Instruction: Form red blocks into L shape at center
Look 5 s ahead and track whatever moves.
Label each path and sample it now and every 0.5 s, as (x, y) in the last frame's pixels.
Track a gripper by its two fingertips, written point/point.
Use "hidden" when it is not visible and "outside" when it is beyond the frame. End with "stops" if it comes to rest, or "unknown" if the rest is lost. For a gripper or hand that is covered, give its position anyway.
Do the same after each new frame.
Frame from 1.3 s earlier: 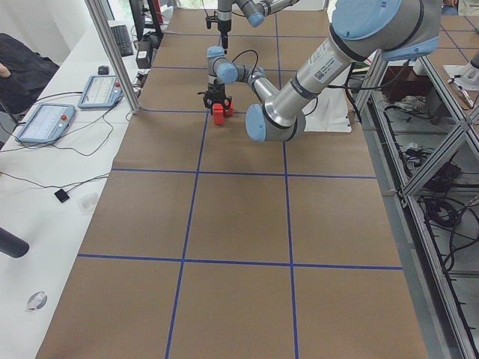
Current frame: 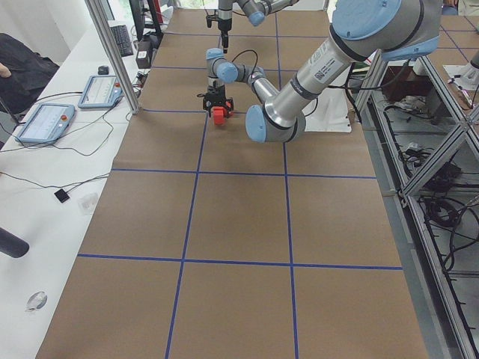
robot's left gripper: (228, 118)/(211, 117) (226, 119)/(211, 119) (220, 124)/(216, 124) (218, 124)/(218, 124) (217, 123)/(217, 123) (217, 121)/(217, 121) (218, 121)/(218, 121) (219, 119)/(219, 119) (221, 117)/(221, 117) (216, 113)/(216, 113) (206, 108)/(206, 108)

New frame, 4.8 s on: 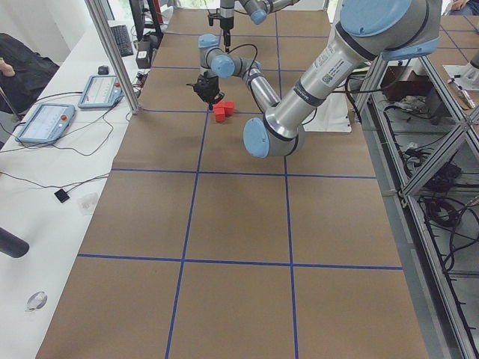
robot's left gripper: (212, 110)/(212, 110) (197, 111)/(197, 111) (191, 135)/(186, 126) (187, 163)/(187, 145) (193, 216)/(198, 193) (207, 255)/(213, 228) (216, 264)/(221, 237) stops
robot's right gripper: (227, 52)/(225, 45) (223, 45)/(223, 38) (224, 30)/(224, 24) (230, 15)/(229, 9) (236, 4)/outside (238, 1)/outside (238, 3)/outside (238, 4)/outside stops

